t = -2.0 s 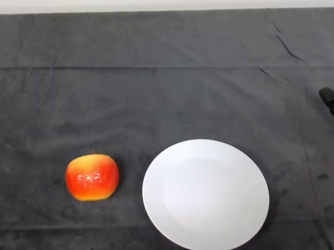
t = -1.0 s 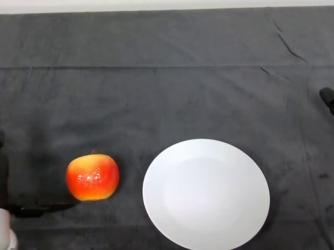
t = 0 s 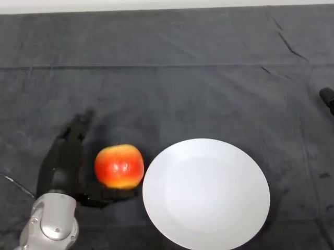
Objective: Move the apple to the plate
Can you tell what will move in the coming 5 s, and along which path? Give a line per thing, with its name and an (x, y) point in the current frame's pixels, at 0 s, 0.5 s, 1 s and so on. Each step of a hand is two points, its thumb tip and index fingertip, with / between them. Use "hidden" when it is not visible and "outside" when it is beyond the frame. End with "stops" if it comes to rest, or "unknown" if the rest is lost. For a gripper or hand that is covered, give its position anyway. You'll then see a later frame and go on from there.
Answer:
red and yellow apple: (119, 167) (122, 159) (130, 138) (180, 151) (210, 168) (223, 176) (224, 174) (219, 190) (203, 190) (214, 181) (221, 182)
left robot hand: (139, 192)/(92, 109) (137, 180)/(127, 133) (145, 160)/(135, 110) (189, 177)/(191, 124) (214, 195)/(226, 144) (224, 203)/(242, 155) (219, 205)/(235, 135) (180, 190)/(190, 80) (114, 155)/(65, 34) (23, 127)/(0, 26) outside

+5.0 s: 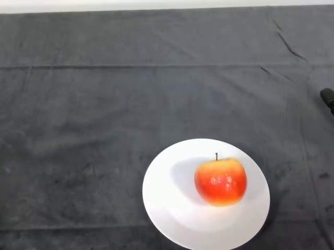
red and yellow apple: (221, 182) (214, 184) (213, 186) (211, 180) (213, 187) (210, 181) stops

